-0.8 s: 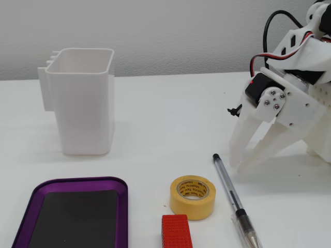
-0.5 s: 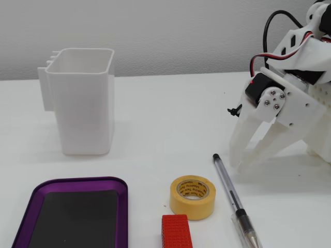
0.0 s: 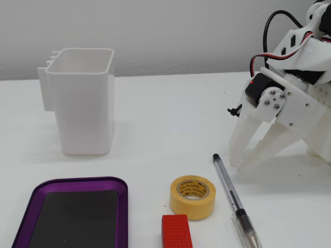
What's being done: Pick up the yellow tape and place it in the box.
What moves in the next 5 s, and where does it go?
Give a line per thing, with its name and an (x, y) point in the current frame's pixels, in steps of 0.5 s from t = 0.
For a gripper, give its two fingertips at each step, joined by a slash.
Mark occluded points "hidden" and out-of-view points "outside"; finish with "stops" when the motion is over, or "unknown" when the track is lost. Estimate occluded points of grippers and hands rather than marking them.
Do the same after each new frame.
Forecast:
yellow tape roll: (192, 197) (192, 197) (192, 197) (192, 197) (192, 197) (192, 197) (196, 197) (171, 174) (99, 145) (90, 201) (75, 224)
white robot gripper: (233, 165)/(241, 171) (219, 156)/(229, 162) (210, 156)/(226, 158) (203, 161)/(225, 159) (200, 175)/(222, 171) (197, 189)/(219, 184) (200, 197)/(219, 193) (179, 178)/(192, 179) (108, 151)/(121, 161) (99, 204)/(116, 206) (86, 163)/(117, 163)

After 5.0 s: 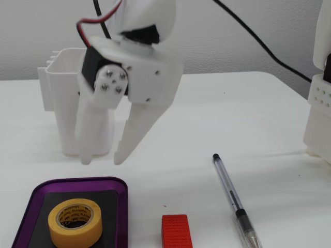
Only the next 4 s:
white robot gripper: (86, 163)/(117, 163) (157, 17)/(187, 28) (233, 79)/(252, 92) (231, 128)/(246, 140) (230, 169)/(242, 178) (231, 170)/(242, 178) (233, 171)/(242, 178) stops

